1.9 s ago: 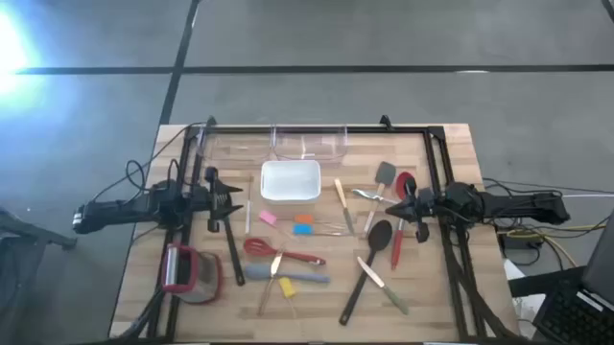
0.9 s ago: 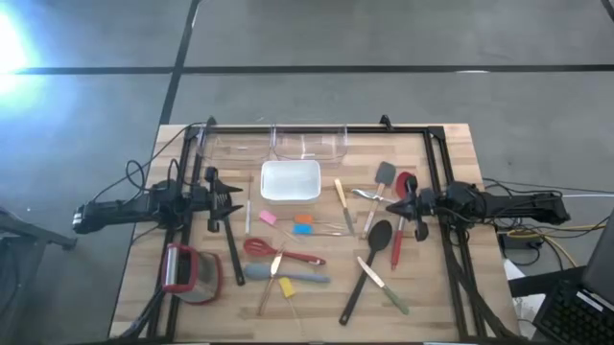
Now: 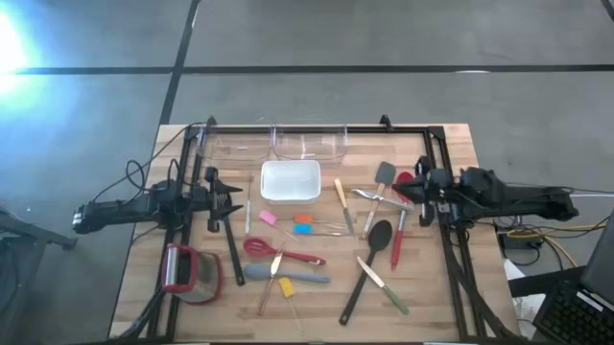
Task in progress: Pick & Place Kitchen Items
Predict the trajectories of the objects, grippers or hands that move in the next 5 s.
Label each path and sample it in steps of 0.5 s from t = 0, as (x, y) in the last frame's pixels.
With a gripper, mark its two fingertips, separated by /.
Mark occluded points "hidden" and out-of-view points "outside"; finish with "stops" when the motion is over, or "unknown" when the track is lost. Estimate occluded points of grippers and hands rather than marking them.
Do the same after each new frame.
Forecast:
silver butter knife: (383, 199) (383, 199) (383, 199) (383, 199) (382, 199) (382, 199) (382, 198) (377, 185) (343, 156) (337, 154) (330, 152)
robot's right gripper: (390, 187)/(390, 187) (392, 192)/(393, 188) (390, 203)/(394, 194) (393, 203)/(396, 195) (390, 203)/(392, 197) (392, 208)/(394, 202) (392, 206)/(392, 205) (386, 193)/(386, 191) (352, 167)/(352, 165) (336, 168)/(336, 166) (343, 161)/(344, 159)

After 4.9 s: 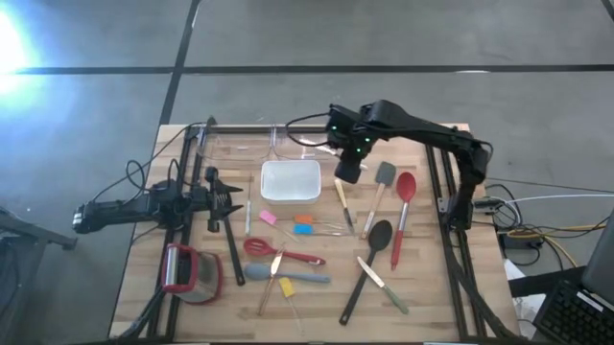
silver butter knife: (333, 152) (322, 150) (312, 149) (301, 147) (288, 159) (302, 166) (296, 172) (298, 175) (292, 174) (277, 168) (297, 173)
robot's left gripper: (246, 193)/(246, 208) (246, 193)/(246, 208) (246, 192)/(246, 206) (245, 190)/(244, 202) (234, 170)/(236, 184) (228, 168)/(231, 181) (226, 161)/(231, 175) (226, 161)/(231, 175) (229, 164)/(234, 177) (247, 165)/(251, 179) (260, 164)/(264, 179)
robot's right gripper: (345, 163)/(346, 162) (333, 154)/(334, 152) (324, 135)/(324, 134) (303, 154)/(302, 152) (298, 169)/(298, 167) (311, 173)/(311, 171) (307, 183)/(307, 181) (307, 185)/(308, 184) (304, 183)/(305, 181) (292, 174)/(292, 172) (313, 180)/(314, 178)

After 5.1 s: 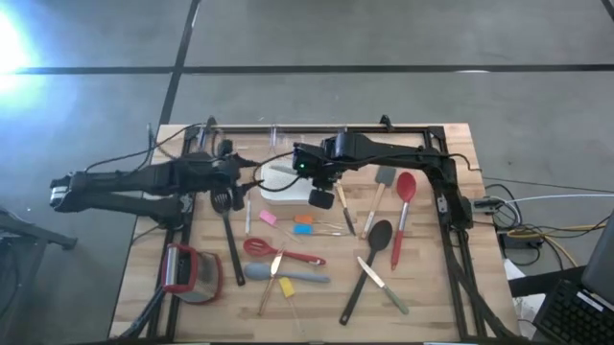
silver butter knife: (303, 174) (311, 177) (315, 145) (312, 148) (311, 151) (312, 153) (298, 151) (290, 149) (293, 161) (294, 174) (294, 175)
robot's left gripper: (261, 164)/(264, 179) (276, 162)/(279, 177) (287, 147)/(292, 159) (300, 145)/(305, 157) (312, 142)/(318, 154) (314, 149)/(315, 151) (309, 149)/(310, 150) (291, 148)/(291, 150) (288, 170)/(288, 171) (291, 178)/(290, 179) (291, 181)/(290, 182)
robot's right gripper: (320, 181)/(320, 179) (327, 182)/(328, 180) (326, 150)/(327, 148) (315, 151)/(316, 149) (314, 155)/(315, 153) (315, 155)/(317, 153) (322, 157)/(327, 148) (360, 156)/(370, 145) (373, 160)/(383, 150) (380, 157)/(391, 149) (379, 158)/(390, 149)

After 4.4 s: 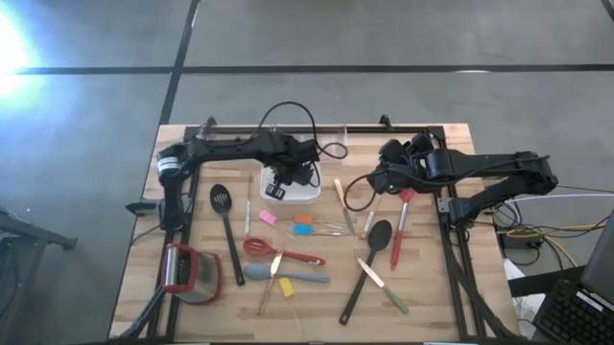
robot's left gripper: (290, 177)/(289, 178) (291, 180)/(290, 182) (290, 182)/(289, 183) (290, 176)/(288, 181) (279, 169)/(277, 178) (266, 168)/(265, 179) (261, 161)/(264, 172) (262, 156)/(266, 167) stops
robot's right gripper: (381, 158)/(391, 149) (379, 158)/(390, 149) (379, 158)/(390, 149) (378, 159)/(389, 150) (378, 160)/(388, 151) (377, 162)/(388, 153) (393, 183)/(404, 177) (405, 221)/(416, 219) (399, 233)/(409, 233) (398, 235)/(407, 236) (405, 229)/(409, 229)

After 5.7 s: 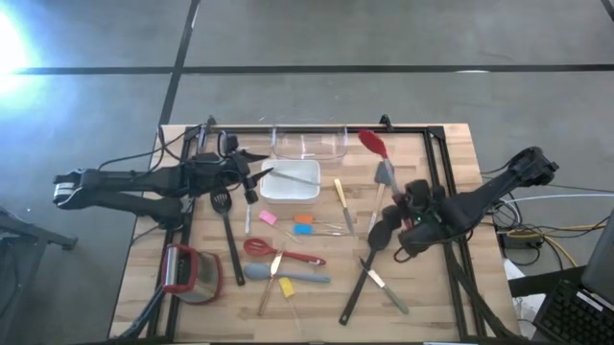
solid red serving spoon: (390, 177) (364, 164) (342, 175) (336, 187) (330, 187) (327, 183) (322, 185) (318, 184) (314, 178) (310, 172) (291, 149)
robot's left gripper: (270, 157)/(274, 168) (295, 167)/(297, 180) (292, 153)/(293, 166) (285, 146)/(285, 158) (288, 154)/(287, 166) (290, 145)/(290, 157) (309, 156)/(306, 168) (313, 168)/(309, 179) (311, 166)/(308, 174) (309, 169)/(308, 172) (288, 148)/(288, 151)
robot's right gripper: (394, 196)/(396, 195) (370, 181)/(372, 179) (359, 194)/(360, 192) (354, 200)/(355, 198) (347, 197)/(348, 195) (348, 188)/(349, 186) (343, 193)/(343, 190) (340, 185)/(341, 183) (332, 181)/(332, 179) (332, 184)/(333, 181) (354, 185)/(359, 173)

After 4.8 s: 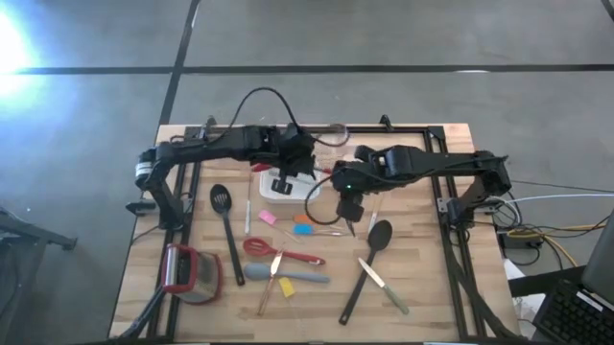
solid red serving spoon: (305, 167) (271, 123) (254, 114) (253, 115) (251, 116) (247, 113) (241, 120) (244, 123) (245, 125) (244, 123) (242, 121)
robot's left gripper: (301, 161)/(301, 164) (269, 123)/(269, 126) (251, 118)/(252, 120) (240, 118)/(241, 120) (248, 122)/(250, 124) (240, 115)/(242, 117) (231, 119)/(233, 121) (235, 123)/(236, 125) (235, 123)/(237, 128) (234, 117)/(238, 126) (235, 118)/(238, 125)
robot's right gripper: (343, 191)/(346, 180) (372, 175)/(380, 166) (374, 177)/(381, 170) (373, 180)/(381, 172) (370, 180)/(378, 173) stops

